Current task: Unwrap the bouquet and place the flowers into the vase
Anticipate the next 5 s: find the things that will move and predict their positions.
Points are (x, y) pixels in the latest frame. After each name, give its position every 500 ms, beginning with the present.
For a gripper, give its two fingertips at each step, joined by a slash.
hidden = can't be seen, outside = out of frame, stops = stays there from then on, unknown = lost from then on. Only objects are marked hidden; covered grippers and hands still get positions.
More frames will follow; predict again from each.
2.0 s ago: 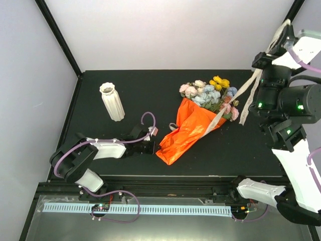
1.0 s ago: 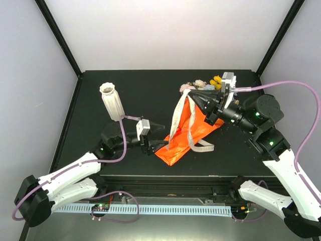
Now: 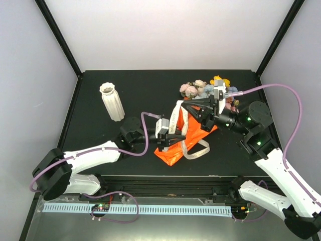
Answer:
cream ribbon: (185, 131) (180, 127) (157, 119) (122, 109) (86, 98) (90, 112) (96, 127) (95, 135) stops
robot's left gripper: (185, 135)/(185, 137) (177, 124)/(177, 124) (145, 86)/(145, 86) (71, 48)/(71, 48) (45, 30)/(45, 30) (50, 48)/(50, 48) (57, 97)/(57, 97) (67, 123)/(71, 116) (70, 133)/(76, 116) (73, 142)/(83, 124) (85, 139)/(97, 122)
robot's right gripper: (183, 103)/(183, 103) (188, 107)/(193, 100) (202, 105)/(213, 101) (204, 106)/(217, 107) (201, 110)/(214, 110) (198, 114)/(211, 114) (196, 120)/(208, 120) (196, 122)/(209, 124) (199, 126)/(212, 130) stops

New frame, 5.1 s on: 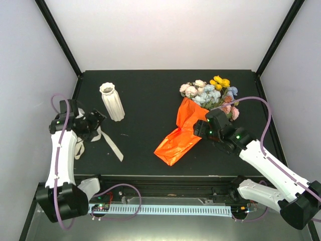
orange wrapping paper: (188, 131) (188, 131) (188, 131) (188, 131) (188, 131) (188, 129) (189, 120) (190, 115) stops
bunch of pastel flowers: (207, 101) (207, 101) (207, 101) (207, 101) (207, 101) (207, 100) (207, 93) (207, 89) stops
robot's left gripper: (95, 134)/(105, 117) (109, 127)/(115, 113) (119, 124)/(127, 119) (140, 127)/(151, 131) (141, 127)/(152, 135) (146, 133)/(156, 140) (150, 135)/(159, 141) (148, 133)/(159, 140) (140, 123)/(154, 134) (136, 122)/(151, 133) (135, 121)/(150, 132)
robot's right gripper: (194, 126)/(207, 130) (183, 126)/(194, 127) (193, 125)/(203, 129) (196, 126)/(207, 133) (201, 129)/(212, 139) (197, 128)/(206, 134) (199, 116)/(206, 119) (202, 106)/(211, 112) (196, 117)/(204, 124) (195, 114)/(202, 121) (186, 105)/(192, 112)

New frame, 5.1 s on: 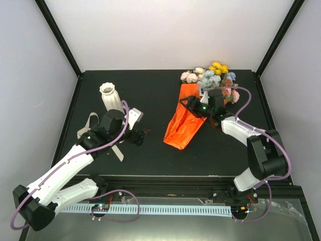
robot's left gripper: (134, 121)/(150, 132) (134, 121)/(149, 132) (141, 124)/(153, 135) (172, 124)/(179, 134) (191, 134)/(194, 140) (177, 120)/(178, 123) (158, 113)/(161, 115) (150, 118)/(154, 120) (145, 120)/(149, 122) (159, 105)/(170, 109) (155, 108)/(165, 110)
robot's right gripper: (180, 101)/(186, 106) (160, 97)/(167, 101) (166, 102)/(173, 104) (194, 103)/(197, 104) (213, 114)/(213, 114) (213, 115)/(213, 115) (202, 121)/(210, 126) (203, 119)/(204, 119) (210, 113)/(210, 113) stops

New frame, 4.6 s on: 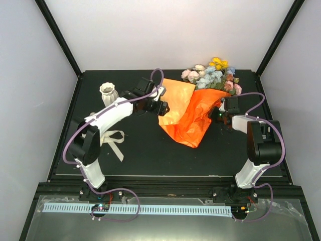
robot's left gripper: (157, 106)/(168, 110) (157, 109)/(165, 111) (156, 114)/(156, 114) (149, 119)/(152, 119) (152, 111)/(162, 113) (172, 118)/(179, 118) (178, 119)/(183, 119) (185, 121)/(185, 121) (196, 127)/(196, 127) (211, 137)/(212, 138) (199, 133)/(204, 137)
robot's right gripper: (209, 114)/(210, 114) (209, 114)/(209, 114) (211, 115)/(211, 115) (213, 116)/(214, 117) (216, 112)/(223, 116) (215, 108)/(223, 111) (215, 107)/(222, 110) (215, 106)/(222, 109) (220, 103)/(226, 105) (225, 104)/(231, 106) (223, 102)/(228, 104)

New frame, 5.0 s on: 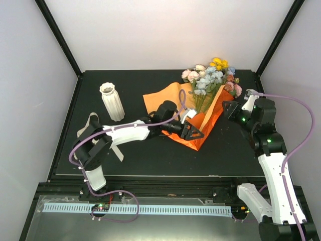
orange wrapping paper: (186, 112) (186, 112) (186, 112) (185, 111) (184, 111) (184, 112) (191, 116) (195, 118) (196, 120) stops
robot's left gripper: (198, 131)/(203, 136) (197, 136)/(203, 140) (211, 148)/(215, 153) (209, 151)/(213, 156) (208, 151)/(213, 156) (207, 151)/(212, 157) (197, 137)/(202, 142) (183, 131)/(191, 135) (170, 127)/(180, 134) (158, 129)/(171, 140) (151, 131)/(164, 142)
robot's right gripper: (223, 102)/(228, 104) (222, 102)/(228, 105) (222, 103)/(227, 105) (219, 103)/(226, 106) (202, 110)/(210, 112) (211, 109)/(211, 109) (227, 125)/(227, 125) (236, 139)/(239, 141) (242, 129)/(248, 135) (217, 121)/(219, 122) (203, 128)/(207, 130)

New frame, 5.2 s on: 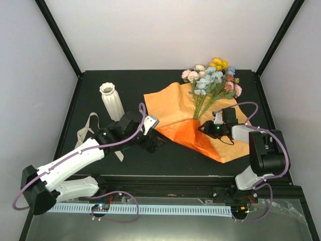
orange wrapping paper: (198, 121) (198, 121) (198, 122) (199, 123) (198, 127) (198, 130) stops
robot's left gripper: (151, 132)/(164, 143) (152, 133)/(165, 144) (160, 134)/(172, 142) (173, 136)/(177, 138) (167, 150)/(171, 152) (165, 156)/(169, 158) (163, 161)/(167, 162) (162, 139)/(173, 147) (147, 126)/(161, 138) (140, 126)/(154, 138) (137, 124)/(152, 137)
robot's right gripper: (199, 128)/(203, 131) (192, 131)/(197, 134) (187, 139)/(192, 141) (186, 142)/(190, 144) (188, 133)/(193, 135) (196, 131)/(201, 133) (198, 116)/(202, 118) (199, 110)/(202, 111) (202, 108)/(205, 110) (204, 109)/(208, 111) (205, 108)/(207, 110)

